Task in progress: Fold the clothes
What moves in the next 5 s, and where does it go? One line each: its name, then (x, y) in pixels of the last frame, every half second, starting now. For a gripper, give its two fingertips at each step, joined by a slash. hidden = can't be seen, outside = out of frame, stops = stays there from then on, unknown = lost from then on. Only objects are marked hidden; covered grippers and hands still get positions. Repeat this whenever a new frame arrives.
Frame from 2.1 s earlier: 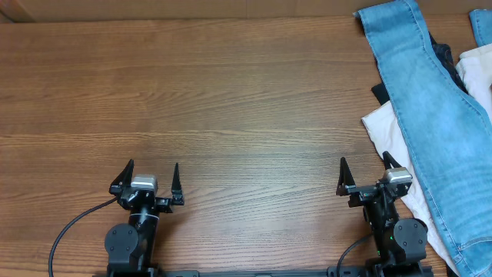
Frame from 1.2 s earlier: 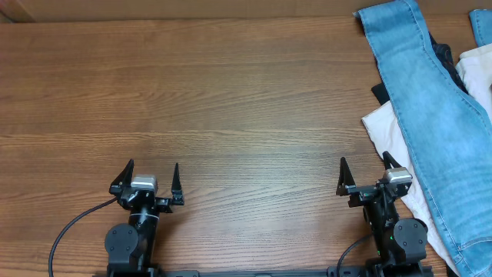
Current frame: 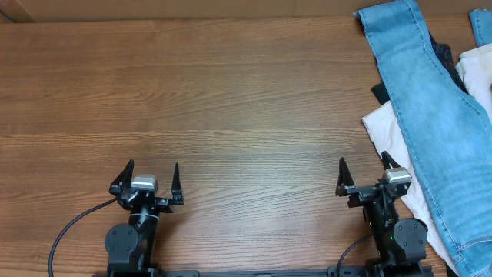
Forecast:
robot's left gripper: (134, 161)/(176, 164) (135, 162)/(176, 163) (128, 158)/(172, 159) (140, 147)/(181, 148) (150, 148)/(189, 147) stops
robot's right gripper: (341, 159)/(381, 153) (346, 159)/(384, 158) (373, 154)/(415, 164) (378, 142)/(422, 156) (384, 157)/(426, 168) (407, 166)/(436, 181) (406, 170)/(438, 187) (407, 168)/(436, 183) (417, 163)/(444, 181) (408, 166)/(438, 182) (417, 170)/(437, 176)

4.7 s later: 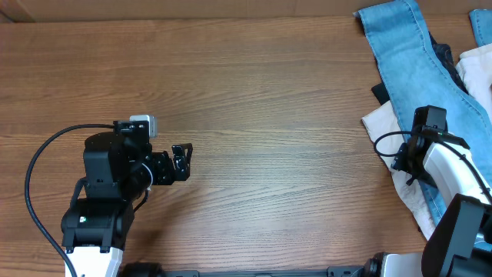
blue jeans: (444, 123) (444, 123) (435, 119) (411, 115) (343, 112) (332, 112) (332, 112) (333, 112) (324, 115) (262, 114) (191, 106)
robot's left gripper: (152, 147)/(190, 146) (152, 149)/(190, 148) (152, 147)/(190, 146) (152, 147)/(190, 146) (152, 147)/(190, 146) (170, 150)/(204, 150) (219, 170)/(246, 163) (242, 171)/(265, 157) (255, 169)/(255, 169) (125, 110)/(128, 106) (109, 153)/(132, 125)
robot's right gripper: (408, 167)/(438, 180) (425, 173)/(431, 174) (441, 147)/(441, 147) (370, 77)/(370, 77) (276, 78)/(301, 70) (314, 80)/(360, 79) (366, 95)/(413, 107) (365, 99)/(412, 111) (367, 99)/(414, 111) (387, 98)/(434, 114) (387, 98)/(434, 114)

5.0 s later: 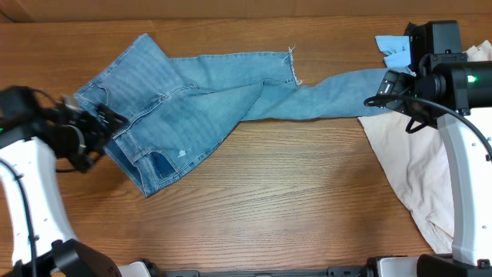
blue jeans: (191, 106) (190, 106) (183, 110) (177, 112) (177, 112) (177, 112) (171, 106) (171, 114) (174, 124) stops
robot's left gripper: (109, 153)/(132, 125) (142, 192)/(165, 166) (127, 169)/(128, 169) (64, 161)/(65, 160) (65, 162)/(65, 161) (64, 162)/(65, 161) (53, 156)/(54, 154) (37, 164)/(38, 163) (47, 173)/(48, 172) (48, 175)/(49, 173) (43, 171)/(43, 170)
robot's right gripper: (387, 98)/(434, 114) (387, 98)/(434, 114) (386, 97)/(433, 113) (376, 93)/(420, 108) (347, 66)/(383, 78) (337, 84)/(368, 96) (361, 83)/(361, 83) (387, 72)/(407, 78) (388, 92)/(413, 99) (377, 110)/(391, 114) (382, 114)/(382, 114)

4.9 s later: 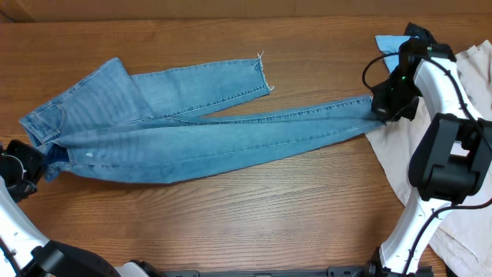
blue jeans: (174, 125) (172, 129) (171, 132) (171, 133) (171, 133) (173, 133) (175, 132) (211, 118) (226, 114) stops
robot's left gripper: (43, 170)/(43, 169) (49, 180)/(51, 178) (36, 199)/(58, 167) (46, 185)/(73, 150) (53, 179)/(81, 146) (53, 179)/(81, 146) (53, 179)/(80, 145) (53, 178)/(81, 144) (55, 146)/(85, 118) (91, 135)/(119, 115) (133, 113)/(136, 111)
robot's right gripper: (380, 119)/(380, 119) (390, 125)/(395, 127) (400, 125)/(406, 127) (308, 81)/(333, 82) (259, 84)/(283, 77) (255, 92)/(260, 90) (286, 69)/(286, 69) (394, 32)/(395, 33) (379, 50)/(396, 54) (371, 64)/(390, 70) (367, 63)/(386, 70)

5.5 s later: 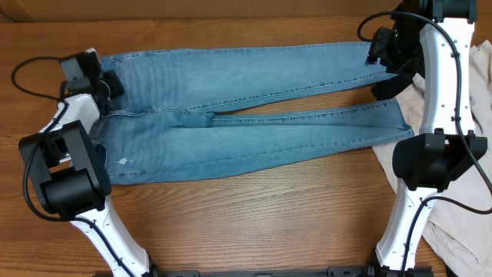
blue jeans: (228, 110) (228, 110) (221, 106) (215, 102) (214, 101) (214, 101) (214, 101) (214, 101) (214, 101) (215, 105) (216, 110)
robot's left gripper: (110, 82)/(113, 80) (106, 111)/(120, 104) (115, 118)/(128, 112) (100, 102)/(116, 95) (85, 102)/(118, 84) (89, 130)/(125, 110) (83, 150)/(121, 128) (74, 177)/(99, 150) (78, 174)/(103, 147) (93, 164)/(93, 163) (103, 184)/(103, 184)
robot's right gripper: (367, 63)/(386, 70) (368, 63)/(390, 70) (368, 63)/(390, 70) (368, 63)/(391, 70) (382, 59)/(416, 76) (401, 100)/(434, 124) (386, 133)/(419, 157) (375, 149)/(401, 173) (365, 155)/(386, 179) (366, 154)/(386, 177) (374, 133)/(392, 153)

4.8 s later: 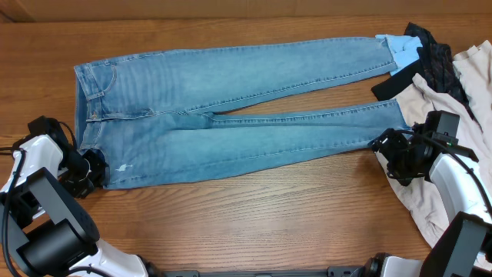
blue jeans: (217, 111) (216, 110) (215, 109) (218, 110) (237, 120) (233, 122) (221, 120) (215, 120) (210, 119) stops
robot's left gripper: (104, 186)/(104, 185) (100, 181)/(100, 181) (98, 179)/(99, 178) (84, 165)/(84, 164) (70, 173)/(70, 173) (66, 176)/(66, 175) (73, 142)/(73, 142) (85, 127)/(85, 127) (86, 131)/(86, 131) (84, 134)/(84, 134) (63, 152)/(93, 126)
robot's right gripper: (369, 144)/(389, 166) (379, 130)/(391, 143) (378, 144)/(379, 145) (400, 123)/(401, 123) (450, 127)/(450, 128) (439, 99)/(439, 99) (396, 75)/(396, 75) (384, 46)/(384, 46) (371, 37)/(372, 37) (361, 44)/(362, 44) (356, 28)/(384, 39)

